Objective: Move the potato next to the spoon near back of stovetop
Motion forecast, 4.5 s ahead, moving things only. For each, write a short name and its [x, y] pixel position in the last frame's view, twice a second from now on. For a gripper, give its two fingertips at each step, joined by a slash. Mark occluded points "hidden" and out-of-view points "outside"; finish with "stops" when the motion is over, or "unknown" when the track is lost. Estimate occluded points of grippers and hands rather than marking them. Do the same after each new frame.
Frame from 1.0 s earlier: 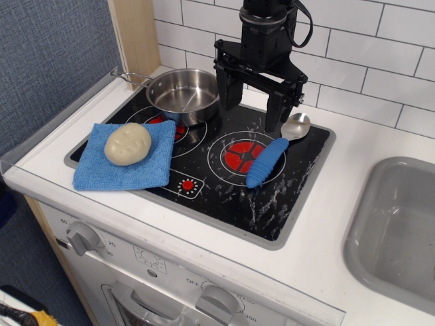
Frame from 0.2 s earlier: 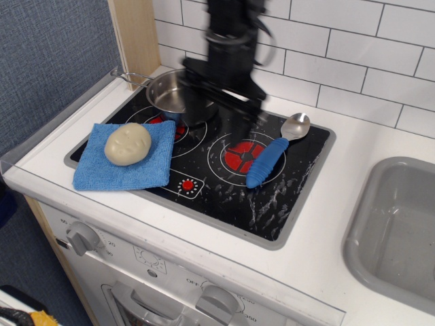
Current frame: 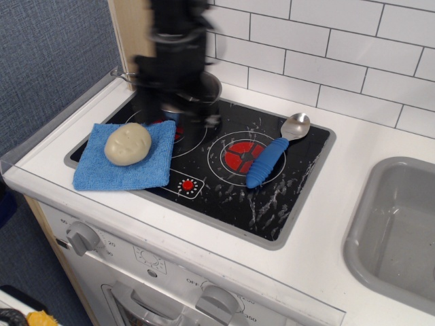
beige potato: [128, 144] [127, 143] [126, 141] [129, 142] [130, 147] [172, 122] [239, 104] [242, 114] [247, 121] [248, 122]
black robot gripper: [148, 122]/[190, 142] [104, 136]/[143, 157] [93, 141]/[133, 160] [112, 137]/[151, 156] [119, 140]/[155, 160] [160, 117]/[197, 135] [226, 100]/[262, 117] [228, 110]/[264, 127] [228, 117]/[267, 134] [221, 92]/[261, 112]

